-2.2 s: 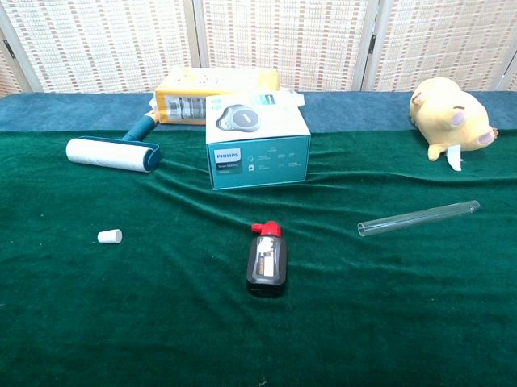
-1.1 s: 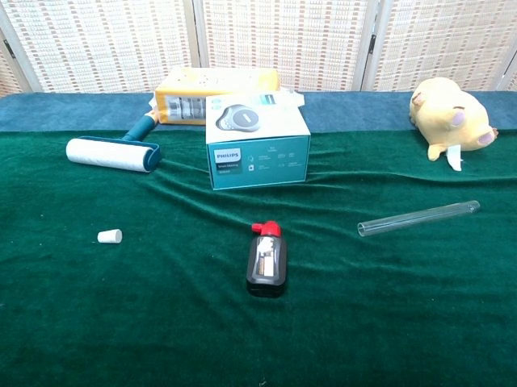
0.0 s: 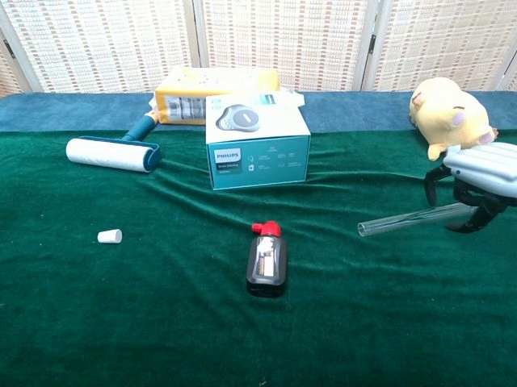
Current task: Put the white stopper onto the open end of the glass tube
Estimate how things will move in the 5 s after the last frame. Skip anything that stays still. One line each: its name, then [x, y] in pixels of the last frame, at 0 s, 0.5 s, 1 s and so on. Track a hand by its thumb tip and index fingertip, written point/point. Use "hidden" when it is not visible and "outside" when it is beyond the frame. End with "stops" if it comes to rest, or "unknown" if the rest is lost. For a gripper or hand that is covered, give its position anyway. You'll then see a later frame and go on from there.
clear glass tube: [419, 219] [419, 218] [420, 212] [442, 181] [485, 142] [498, 150] [500, 156] [500, 160] [498, 156] stops
white stopper: [110, 236] [110, 236] [110, 236] [110, 236] [110, 236] [110, 236] [110, 236] [105, 236] [84, 237] [77, 239] [78, 238]
left robot hand: outside outside outside outside [23, 188]/[42, 172] [71, 218]/[100, 209] [92, 230]/[123, 227] [87, 236]/[117, 234] [58, 231]/[88, 230] [46, 233]/[77, 232] [61, 239]/[85, 224]
right robot hand: [447, 227]/[432, 204] [429, 229]/[420, 211] [428, 219]/[421, 206] [450, 188]/[444, 174] [494, 151]/[488, 137] [507, 159]/[501, 145] [510, 166]/[504, 151] [509, 169]/[503, 155] [507, 166]/[500, 153] [507, 165]/[501, 152] [509, 166]/[504, 152]

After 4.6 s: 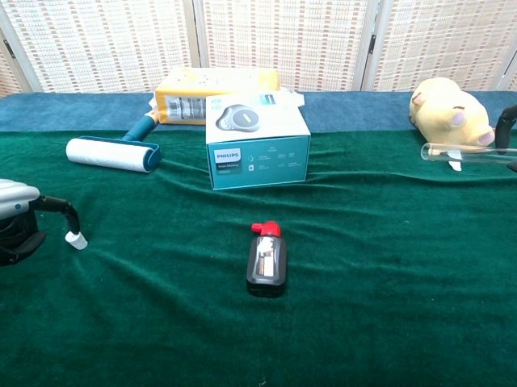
clear glass tube: [499, 156] [501, 156] [501, 158] [500, 160] [498, 161] [444, 162] [372, 163] [290, 161] [254, 156] [248, 154] [249, 152]
white stopper: [76, 239] [79, 238] [80, 237] [79, 237] [78, 237] [81, 167] [105, 114] [153, 96] [174, 95] stops
left robot hand: [44, 233]/[76, 232] [65, 241]/[87, 221] [73, 243]/[88, 224] [74, 242]/[85, 229] [75, 240]/[82, 230] [74, 171]/[82, 157] [96, 118]/[105, 102] [144, 100]/[153, 83] [166, 100]/[174, 82] stops
right robot hand: [507, 165]/[502, 152] [510, 166]/[504, 152] [509, 168]/[503, 155] [508, 170]/[501, 157] [507, 171]/[500, 158] [456, 172]/[450, 161] [385, 175]/[380, 164] [304, 175]/[300, 165] [270, 173]/[266, 162] [263, 171]/[259, 160] [264, 169]/[261, 159]

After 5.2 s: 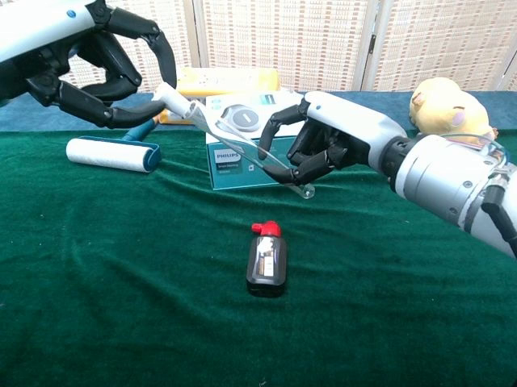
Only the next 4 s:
clear glass tube: [250, 152] [247, 153] [243, 153] [236, 153] [232, 155] [273, 162] [337, 181] [344, 206] [344, 210]
white stopper: [171, 99] [171, 99] [173, 98] [176, 99] [177, 101] [204, 141] [271, 180] [280, 202] [282, 212]
left robot hand: [163, 104]/[171, 86] [164, 103]/[173, 86] [166, 102]/[174, 85] [169, 104]/[178, 86] [173, 107]/[181, 91] [149, 132]/[176, 52] [97, 143]/[128, 49] [88, 148]/[117, 55] [70, 149]/[97, 57]
right robot hand: [265, 168]/[262, 158] [261, 169]/[257, 160] [257, 170]/[254, 160] [249, 170]/[246, 159] [242, 171]/[238, 160] [284, 172]/[279, 162] [343, 189]/[339, 177] [350, 214]/[346, 202] [363, 214]/[351, 185]

